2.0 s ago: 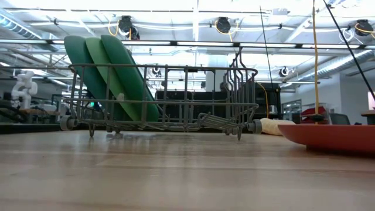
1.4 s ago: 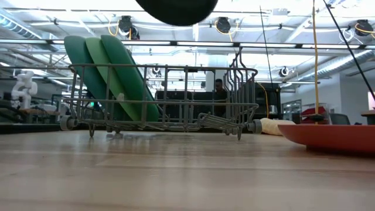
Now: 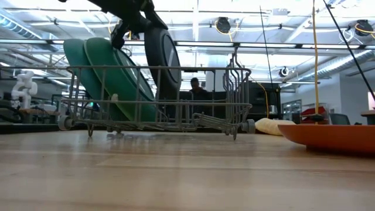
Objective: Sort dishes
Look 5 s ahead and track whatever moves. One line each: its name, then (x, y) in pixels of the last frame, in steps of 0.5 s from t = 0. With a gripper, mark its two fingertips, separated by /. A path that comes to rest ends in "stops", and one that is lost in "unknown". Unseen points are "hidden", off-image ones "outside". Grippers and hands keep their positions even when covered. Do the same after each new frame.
black plate: (163, 64) (175, 79) (194, 100) (196, 99) (197, 99) (198, 98) (196, 98) (194, 97) (196, 61) (195, 44) (184, 68)
robot's left gripper: (165, 29)/(167, 27) (164, 30)/(168, 25) (181, 7)/(184, 1) (185, 34)/(184, 34) (190, 66)/(187, 69) (184, 73)/(177, 79) (181, 84)/(173, 90) (178, 90)/(176, 92) (174, 63)/(173, 64) (205, 13)/(206, 12) (188, 36)/(188, 35)

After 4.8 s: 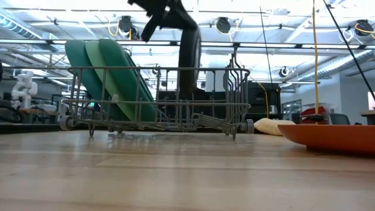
black plate: (189, 62) (175, 78) (173, 87) (171, 90) (171, 89) stops
dark green plate: (127, 81) (127, 81) (122, 81) (118, 80) (118, 80) (121, 81) (125, 82) stops
robot's left gripper: (197, 26)/(198, 25) (184, 41)/(185, 40) (182, 53)/(182, 52) (178, 61)/(179, 60) (174, 62)/(179, 57) (174, 36)/(178, 31) (181, 25)/(185, 19) (169, 49)/(169, 48) (186, 13)/(186, 13) (186, 53)/(186, 53) (162, 50)/(162, 50)

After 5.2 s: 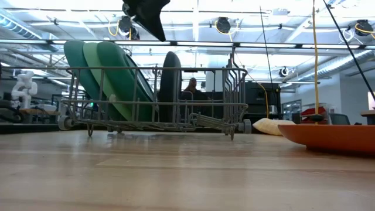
black plate: (171, 87) (171, 87) (171, 87) (171, 87) (171, 87) (171, 87) (171, 87) (171, 87) (166, 88) (150, 93) (150, 93)
orange plate: (349, 138) (349, 138) (349, 138) (348, 137) (343, 133) (339, 128) (293, 95) (237, 55) (187, 28) (165, 43) (166, 16)
robot's left gripper: (164, 41)/(164, 41) outside outside outside outside outside outside outside outside outside outside
robot's right gripper: outside outside outside/(369, 44) outside/(373, 125) outside/(367, 151) (374, 151)/(373, 151) outside outside (177, 12)/(177, 12) (154, 21)/(154, 21) outside

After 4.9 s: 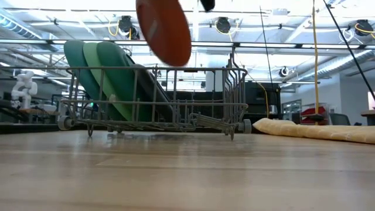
orange plate: (163, 25) (180, 0) (194, 0) (198, 0) (193, 0) (177, 0) (166, 0) (172, 19) (177, 37) (181, 52) (183, 70)
robot's left gripper: outside outside outside outside outside outside outside outside outside (180, 14)/(180, 13) (185, 34)/(185, 33)

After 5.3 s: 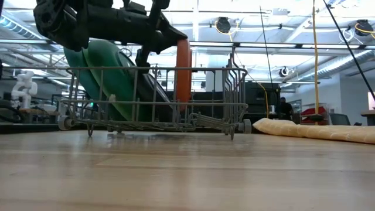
orange plate: (183, 75) (187, 78) (187, 77) (187, 77) (187, 77) (187, 77) (166, 90) (161, 94) stops
robot's left gripper: (185, 38)/(185, 37) (184, 42)/(186, 37) (183, 35)/(185, 31) (182, 21)/(183, 16) outside outside outside outside outside (78, 2)/(78, 2) (70, 9)/(70, 9)
robot's right gripper: outside outside outside outside (201, 26)/(205, 27) (202, 50)/(203, 50) (185, 66)/(185, 66) (179, 53)/(179, 53) outside outside (289, 24)/(289, 24)

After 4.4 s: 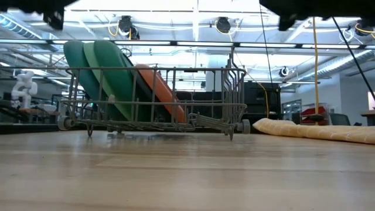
teal plate: (96, 82) (96, 82) (96, 82) (97, 82) (98, 82) (101, 83) (103, 84) stops
robot's left gripper: outside (72, 11)/(72, 11) (58, 10)/(58, 10) (62, 22)/(62, 22) (87, 41)/(87, 41) (98, 50)/(98, 50) (100, 52)/(99, 51) stops
robot's right gripper: outside (285, 20)/(285, 20) (295, 26)/(295, 26) (294, 27)/(294, 27) (294, 28)/(294, 28) (292, 34)/(292, 34) (291, 47)/(291, 47) (293, 43)/(293, 43) (309, 35)/(309, 35) (308, 43)/(308, 43) (308, 43)/(308, 43)

